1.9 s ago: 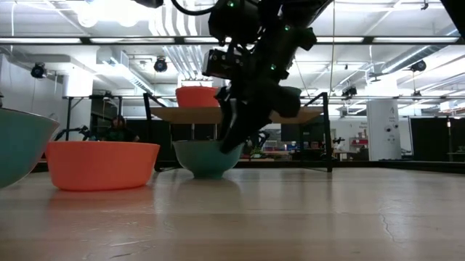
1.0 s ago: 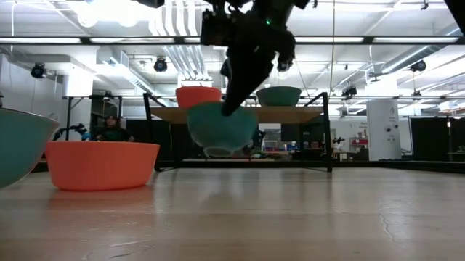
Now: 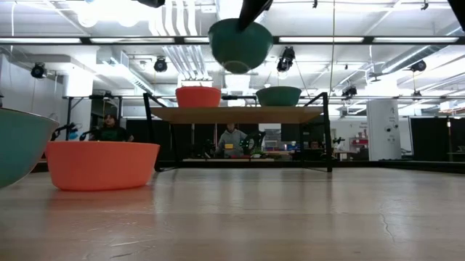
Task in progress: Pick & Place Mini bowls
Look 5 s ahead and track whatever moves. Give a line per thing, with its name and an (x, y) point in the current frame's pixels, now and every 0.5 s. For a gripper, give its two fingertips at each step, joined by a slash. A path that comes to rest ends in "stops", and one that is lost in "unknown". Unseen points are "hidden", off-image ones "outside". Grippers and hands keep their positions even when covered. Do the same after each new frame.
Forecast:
teal mini bowl: (240, 46) (262, 52) (276, 63) (279, 79) (280, 87) (280, 89) stops
robot's left gripper: outside outside outside outside outside outside outside outside (154, 39)/(155, 28) (132, 97)/(134, 88) (115, 126)/(114, 119)
robot's right gripper: (242, 31)/(242, 31) (259, 36)/(259, 36) (272, 55)/(272, 55) (269, 70)/(269, 70) (270, 82)/(270, 82) (273, 88)/(273, 87) (270, 85)/(272, 85) (265, 58)/(268, 59) (251, 18)/(255, 22) outside outside

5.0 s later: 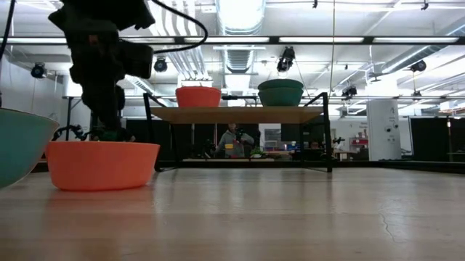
orange mini bowl: (102, 165) (102, 165) (102, 165) (104, 148) (149, 75) (186, 32) (195, 55) (197, 75) (197, 83) (199, 86) (198, 92)
robot's left gripper: (115, 126)/(114, 119) (110, 146)/(109, 140) (113, 157)/(112, 151) (111, 161)/(111, 161) (159, 84)/(159, 84) (181, 41)/(181, 41) (187, 62)/(187, 62) (187, 78)/(187, 78) (184, 84)/(184, 84) (187, 88)/(188, 88) (185, 91)/(188, 90)

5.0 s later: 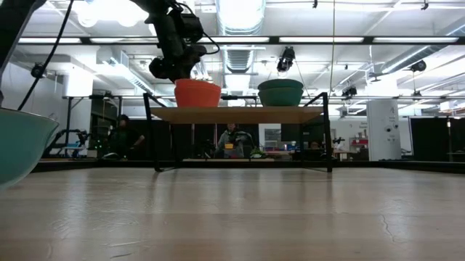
robot's left gripper: (185, 91)/(188, 90) (186, 78)/(192, 74) (183, 49)/(188, 42) (175, 28)/(179, 19) (172, 16)/(174, 4) (150, 38)/(150, 26) (117, 63)/(111, 51) (86, 76)/(70, 56) (43, 112)/(17, 92) (16, 145)/outside (2, 160)/outside

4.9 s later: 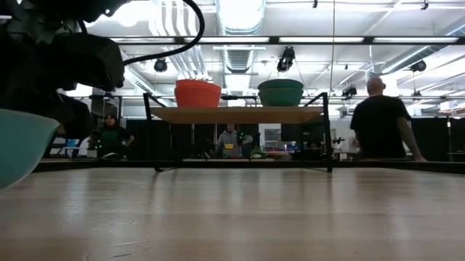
teal mini bowl: (1, 149) (6, 140) (34, 95) (84, 16) hidden hidden hidden hidden (222, 0) (227, 0) (241, 7)
robot's left gripper: (3, 159)/outside outside (47, 137)/(46, 137) (112, 42)/(112, 42) outside outside outside outside outside (207, 0)/outside outside

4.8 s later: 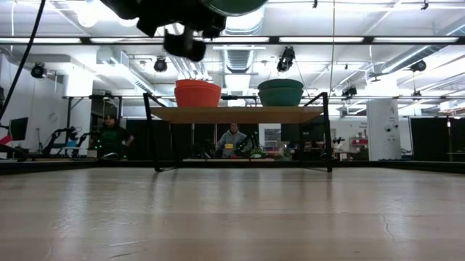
teal mini bowl: (232, 0) (254, 17) (270, 32) (267, 34) (275, 39) (280, 54) (279, 72) (279, 82) (281, 85) stops
robot's right gripper: outside outside (273, 17)/(273, 17) (254, 39)/(254, 39) (265, 32)/(265, 32) (265, 50)/(265, 50) (263, 68)/(263, 68) (264, 80)/(264, 80) (265, 84)/(266, 84) (261, 74)/(266, 75) (251, 49)/(251, 49)

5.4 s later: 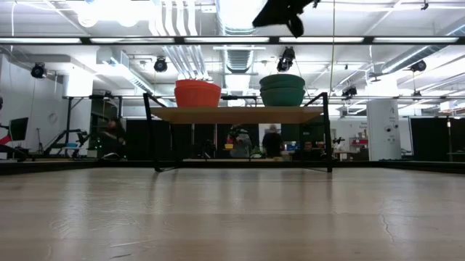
robot's left gripper: outside outside (146, 0)/(146, 0) (137, 27)/(136, 27) (126, 21)/(126, 21) (118, 22)/(118, 22) (114, 24)/(114, 24) (116, 46)/(116, 46) (120, 58)/(120, 58) stops
robot's right gripper: (251, 27)/(251, 27) (281, 18)/(281, 18) (302, 21)/(302, 21) (312, 19)/(312, 19) (333, 36)/(333, 36) (349, 51)/(349, 51) (350, 65)/(350, 65) (356, 78)/(356, 78) stops

